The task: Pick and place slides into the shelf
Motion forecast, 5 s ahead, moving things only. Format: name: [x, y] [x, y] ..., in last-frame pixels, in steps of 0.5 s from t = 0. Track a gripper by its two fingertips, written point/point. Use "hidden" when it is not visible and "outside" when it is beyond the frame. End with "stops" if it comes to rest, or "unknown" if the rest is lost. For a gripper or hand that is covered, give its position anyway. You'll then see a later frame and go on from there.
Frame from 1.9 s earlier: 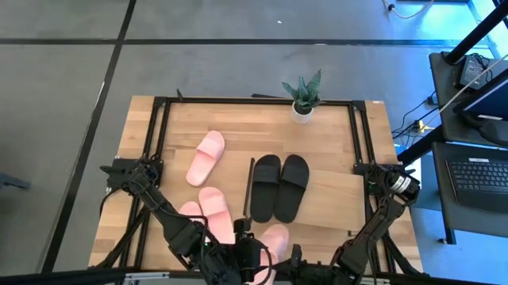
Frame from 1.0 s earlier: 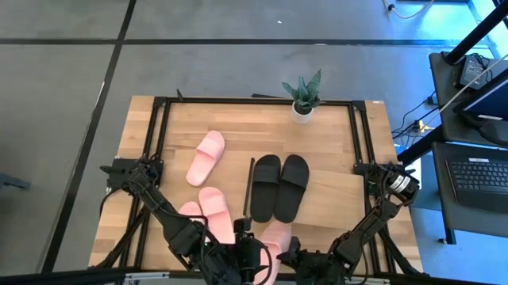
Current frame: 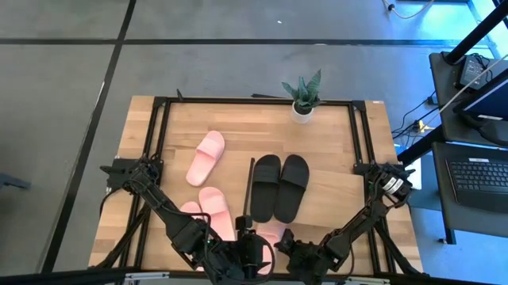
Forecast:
robot's left gripper: [269, 245]/[270, 261] [269, 245]/[270, 261] [269, 245]/[270, 261] [269, 245]/[270, 261] [269, 247]/[269, 264] [251, 269]/outside [247, 264]/[243, 277] [250, 255]/[247, 267] [255, 259]/[247, 267] [261, 260]/[252, 265] [262, 260]/[253, 266]
robot's right gripper: [277, 248]/[275, 246] [277, 251]/[274, 247] [276, 253]/[274, 249] [274, 259]/[272, 254] [266, 276]/[264, 267] [289, 281]/[287, 261] outside/[298, 267] stops

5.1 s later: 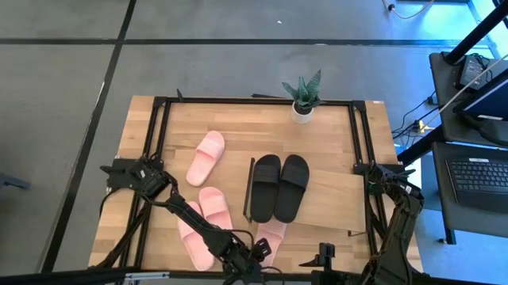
pink slide: [268, 241] [268, 241] [268, 241] [269, 237] [268, 220] [268, 217] [267, 214] [266, 212] stops
robot's left gripper: [262, 261]/[253, 266] [263, 261]/[254, 268] [262, 262]/[256, 266] [262, 259]/[261, 260] [264, 240]/[263, 241] [261, 233]/[261, 234] [261, 235]/[259, 238] [261, 233]/[256, 241] [261, 237]/[256, 246] [258, 249]/[253, 260] [249, 243]/[247, 257]
robot's right gripper: outside/[300, 266] outside/[300, 265] outside/[301, 264] [300, 283]/[301, 263] [301, 283]/[302, 264] [302, 283]/[303, 263] [303, 283]/[303, 262] [303, 282]/[303, 262] [303, 282]/[304, 261] [304, 281]/[304, 260] [303, 277]/[302, 257]

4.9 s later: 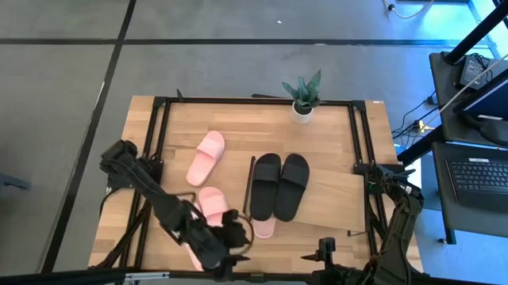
pink slide: [206, 158] [206, 158] [206, 158] [206, 158] [206, 158] [207, 155] [207, 154] [205, 156] [216, 196] [236, 263] [276, 281]
robot's left gripper: [250, 245]/[249, 259] [252, 235]/[251, 249] [222, 182]/[224, 193] [219, 153]/[218, 163] [209, 150]/[207, 160] [208, 142]/[208, 151] [213, 148]/[213, 149] [207, 144]/[207, 145] [214, 178]/[214, 178] [232, 251]/[232, 251] [273, 279]/[273, 279]
robot's right gripper: [302, 278]/[302, 258] [319, 262]/[318, 242] [326, 218]/[329, 198] [323, 179]/[330, 163] [317, 169]/[327, 156] [315, 170]/[324, 157] [314, 171]/[323, 158] [315, 176]/[323, 162] [316, 181]/[323, 167] [319, 189]/[324, 174] [319, 192]/[325, 177]

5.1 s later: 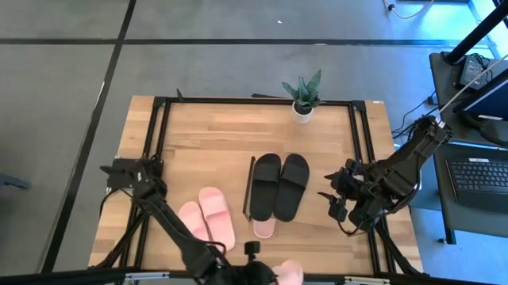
pink slide: [285, 283] [291, 264] stops
robot's left gripper: [277, 277]/[277, 277] [287, 256]/[287, 256] [286, 251]/[286, 251] [286, 251]/[286, 251] [288, 248]/[288, 248] stops
robot's right gripper: [319, 193]/[324, 178] [317, 200]/[322, 185] [315, 206]/[320, 191] [313, 233]/[314, 216] [312, 268]/[309, 250] [308, 279]/[305, 260] [300, 280]/[297, 264] outside outside outside outside

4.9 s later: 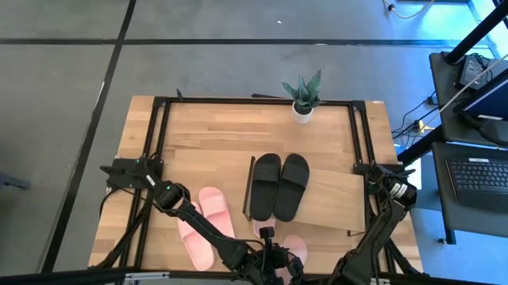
pink slide: [290, 265] [291, 260] [292, 259] [293, 257] [294, 256] [294, 255] [296, 253] [295, 245] [290, 234] [288, 224] [288, 219]
robot's left gripper: [288, 247]/[289, 248] [288, 245]/[289, 247] [289, 245]/[290, 247] [290, 242]/[292, 250] [292, 250]/[293, 261] [287, 265]/[288, 277] [280, 275]/outside [277, 271]/[277, 283] [277, 262]/[278, 274] [278, 256]/[279, 268] [278, 256]/[279, 268]
robot's right gripper: outside outside outside outside outside outside outside/[297, 283] [300, 270]/[299, 270] [293, 257]/[292, 257] [292, 246]/[291, 246] [294, 238]/[293, 238]

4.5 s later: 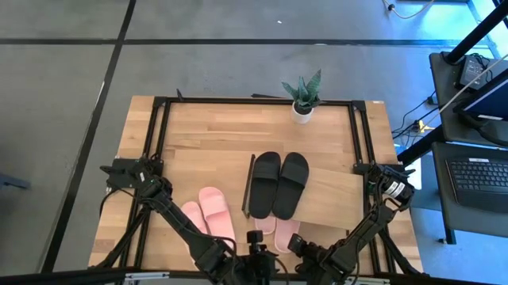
pink slide: [288, 224] [288, 219] [288, 213] [287, 210] stops
robot's left gripper: [278, 256]/[279, 268] [278, 256]/[279, 268] [278, 256]/[279, 268] [278, 256]/[279, 268] [278, 256]/[279, 268] [277, 258]/[278, 270] [278, 273]/outside [225, 257]/[227, 268] [204, 258]/[205, 266] [206, 257]/[206, 263] [205, 240]/[206, 246]
robot's right gripper: [292, 246]/[291, 246] [294, 238]/[293, 238] [292, 234]/[291, 233] [291, 232]/[290, 231] [293, 234]/[288, 230] [295, 248]/[290, 241] [299, 283]/[295, 273] [308, 283]/[304, 271] [291, 262]/[291, 248] [282, 252]/[282, 239] [277, 244]/[278, 231]

